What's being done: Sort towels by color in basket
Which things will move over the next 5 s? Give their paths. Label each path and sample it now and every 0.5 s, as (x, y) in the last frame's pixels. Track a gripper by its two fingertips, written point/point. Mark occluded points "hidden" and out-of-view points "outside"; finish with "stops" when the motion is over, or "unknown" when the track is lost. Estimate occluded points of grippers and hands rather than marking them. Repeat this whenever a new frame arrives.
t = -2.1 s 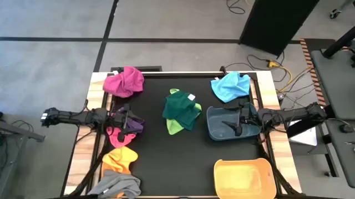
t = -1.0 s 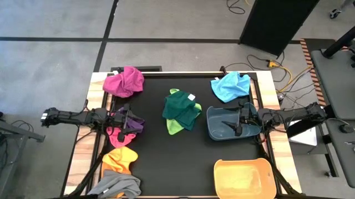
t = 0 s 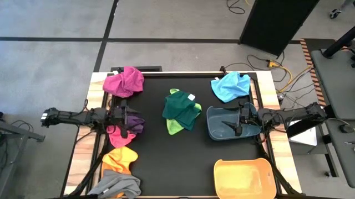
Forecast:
purple towel: (129, 121) (129, 121) (129, 121) (129, 121) (129, 121) (129, 121) (129, 120) (133, 120) (146, 105) (147, 107) (153, 114)
left gripper: (140, 113)/(138, 127) (137, 111)/(134, 123) (134, 109)/(131, 119) (134, 107)/(124, 112) (133, 107)/(118, 108) (129, 109)/(114, 109) (123, 112)/(119, 111) (129, 109)/(126, 110) (140, 101)/(137, 103) (149, 111)/(146, 114) (156, 118)/(154, 120)
right gripper: (224, 108)/(222, 122) (224, 108)/(222, 122) (224, 108)/(222, 122) (224, 108)/(222, 122) (224, 108)/(222, 122) (224, 108)/(222, 122) (224, 108)/(222, 121) (226, 107)/(225, 117) (230, 96)/(229, 100) (230, 80)/(228, 84) (204, 85)/(200, 96)

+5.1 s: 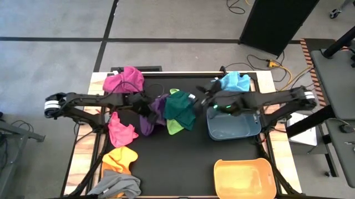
purple towel: (154, 115) (161, 131) (168, 139) (166, 139) stops
blue plastic basket: (234, 122) (234, 122) (234, 125) (235, 128) (235, 127) (234, 127) (234, 127) (232, 128) (223, 130) stops
left gripper: (158, 118)/(155, 121) (159, 130)/(157, 132) (165, 141)/(163, 147) (155, 139)/(150, 151) (141, 139)/(134, 149) (134, 139)/(125, 148) (133, 138)/(124, 148) (133, 139)/(124, 148) (132, 139)/(123, 149) (130, 139)/(120, 148) (128, 138)/(118, 148)
right gripper: (197, 87)/(194, 99) (183, 106)/(181, 120) (180, 131)/(179, 145) (176, 130)/(175, 145) (174, 121)/(173, 135) (188, 106)/(187, 120) (214, 104)/(212, 117) (210, 119)/(210, 125) (201, 122)/(202, 126) (183, 128)/(185, 134) (165, 135)/(167, 144)

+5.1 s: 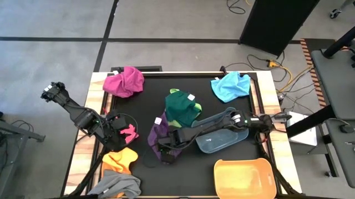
purple towel: (164, 138) (163, 137) (192, 125) (204, 128) (209, 134) stops
dark green towel: (181, 108) (181, 108) (181, 109) (181, 109) (181, 109) (181, 109) (181, 109) (182, 109) (184, 108) (197, 114) (226, 123)
left gripper: (127, 138)/(117, 148) (129, 134)/(121, 145) (139, 121)/(135, 132) (142, 114)/(142, 122) (142, 114)/(144, 120) (134, 114)/(136, 121) (129, 112)/(131, 118) (126, 112)/(128, 120) (126, 113)/(128, 120) (132, 108)/(135, 115) (136, 108)/(138, 114)
right gripper: (161, 137)/(163, 146) (162, 137)/(162, 141) (200, 119)/(200, 123) (206, 124)/(207, 127) (205, 130)/(207, 136) (198, 118)/(200, 128) (181, 104)/(182, 116) (177, 102)/(177, 110) (182, 102)/(182, 105) (210, 103)/(212, 106) (223, 117)/(224, 120)

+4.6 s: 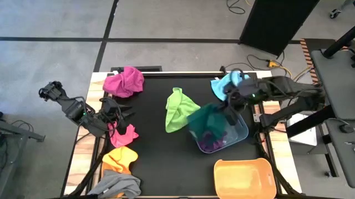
dark green towel: (208, 121) (230, 123) (227, 127) (228, 129) (228, 130) (228, 129) (229, 126) stops
left gripper: (133, 107)/(135, 114) (136, 108)/(139, 114) (136, 108)/(138, 114) (135, 107)/(137, 113) (134, 109)/(137, 115) (134, 117)/(134, 124) (134, 127)/(130, 135) (136, 141)/(126, 149) (129, 170)/(115, 177) (125, 181)/(109, 186) (120, 182)/(113, 184)
right gripper: (220, 107)/(221, 110) (224, 119)/(225, 122) (226, 123)/(227, 127) (224, 124)/(226, 131) (215, 120)/(216, 127) (209, 117)/(211, 123) (206, 115)/(207, 120) (202, 114)/(204, 119) (194, 114)/(197, 120) stops

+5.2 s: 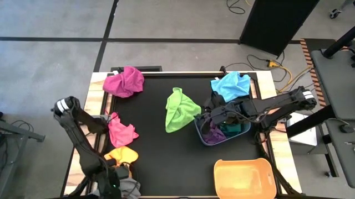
gray towel: (119, 187) (157, 155) (166, 127) (173, 119) (192, 113) (218, 123) (222, 130) (218, 126) (222, 129) (220, 129) (216, 128)
left gripper: (119, 182)/(115, 184) (146, 144)/(145, 147) (162, 123)/(162, 126) (159, 118)/(158, 124) (131, 107)/(130, 117) (126, 104)/(126, 114) (131, 105)/(131, 112) (134, 108)/(134, 114) (136, 112)/(136, 117) stops
right gripper: (194, 116)/(197, 122) (186, 117)/(189, 134) (175, 120)/(176, 135) (171, 116)/(171, 121) (192, 103)/(193, 106) (215, 115)/(216, 118) (219, 124)/(220, 128) (214, 119)/(216, 125) (213, 124)/(216, 131) (220, 120)/(223, 128) (226, 133)/(228, 137)

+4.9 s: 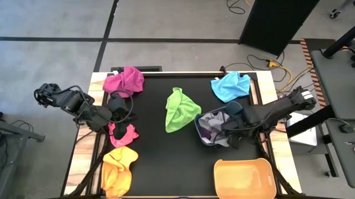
orange towel: (118, 171) (118, 171) (118, 171) (118, 171) (118, 171) (118, 171) (118, 171) (118, 171) (131, 159) (149, 135) (152, 131)
left gripper: (136, 114)/(136, 119) (134, 110)/(134, 116) (134, 110)/(132, 116) (132, 115)/(129, 123) (136, 137)/(128, 145) (133, 155)/(120, 163) (130, 165)/(117, 171) (127, 168)/(117, 173) (130, 157)/(127, 160) (141, 137)/(139, 139) (148, 130)/(147, 133)
right gripper: (228, 134)/(230, 139) (213, 121)/(215, 125) (218, 127)/(220, 131) (216, 121)/(218, 126) (204, 111)/(206, 118) (201, 112)/(203, 119) (200, 113)/(202, 121) (201, 113)/(203, 121) (196, 110)/(197, 119) (181, 111)/(179, 121) (164, 118)/(162, 132)

